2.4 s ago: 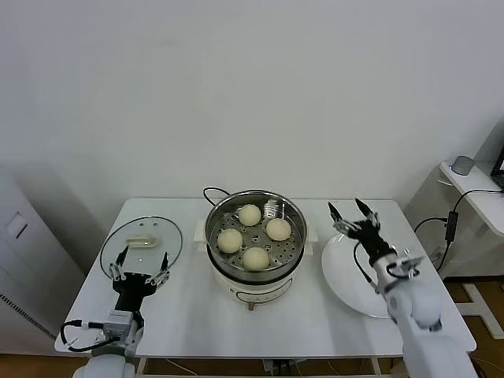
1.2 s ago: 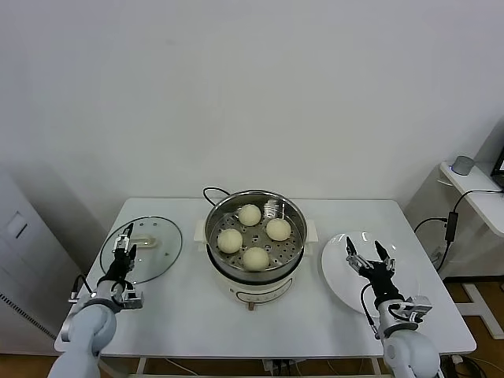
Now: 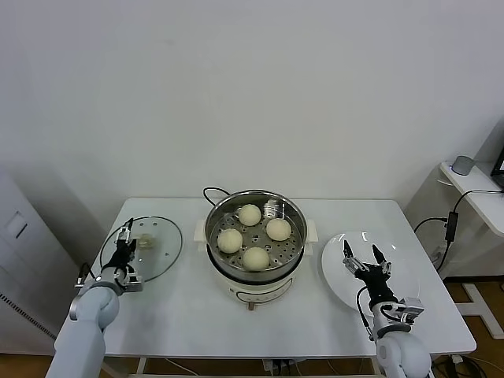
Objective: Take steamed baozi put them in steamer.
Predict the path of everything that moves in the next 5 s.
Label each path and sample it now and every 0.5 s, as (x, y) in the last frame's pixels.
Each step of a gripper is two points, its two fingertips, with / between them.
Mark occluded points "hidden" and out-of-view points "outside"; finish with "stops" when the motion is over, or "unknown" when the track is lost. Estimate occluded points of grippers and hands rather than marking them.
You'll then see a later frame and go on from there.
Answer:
glass lid with cream handle: (141, 250) (141, 250) (141, 250) (139, 248) (137, 247) (132, 245) (131, 242) (163, 237) (197, 231) (232, 225) (259, 221)
robot's left gripper: (132, 219)/(136, 239) (133, 218)/(137, 237) (133, 214)/(138, 232) (134, 218)/(138, 232) (135, 224)/(136, 228) (123, 219)/(124, 220) (116, 218)/(117, 219) (152, 209)/(153, 210) (217, 194)/(217, 196) (243, 191)/(243, 193) (248, 193)/(249, 194)
robot's right gripper: (372, 247)/(345, 241) (372, 248)/(346, 243) (372, 249)/(345, 244) (372, 250)/(345, 244) (371, 251)/(345, 245) (374, 248)/(348, 242) (373, 248)/(347, 242) (375, 253)/(349, 247) (377, 259)/(351, 252) stops

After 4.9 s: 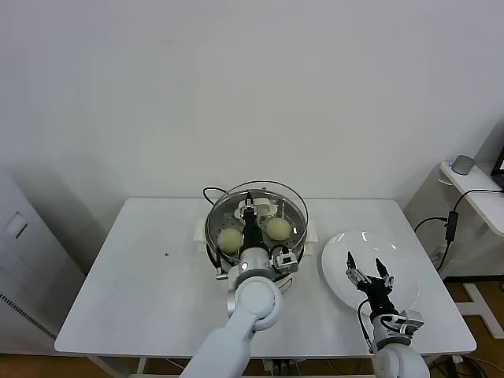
robot's left gripper: (248, 193)/(249, 195) (249, 195)/(249, 197) (250, 198)/(250, 200) (250, 200)/(250, 202) (250, 201)/(250, 203) (251, 203)/(251, 204) (253, 199)/(254, 212) (246, 194)/(251, 217) (213, 197)/(225, 220) (148, 241)/(178, 256) (161, 269)/(196, 279)
robot's right gripper: (375, 260)/(349, 253) (375, 260)/(349, 254) (374, 261)/(348, 254) (374, 261)/(348, 255) (374, 262)/(348, 255) (374, 262)/(348, 255) (374, 262)/(348, 255) (373, 262)/(347, 255) (369, 265)/(343, 259) (362, 272)/(335, 269) (357, 293)/(328, 291)

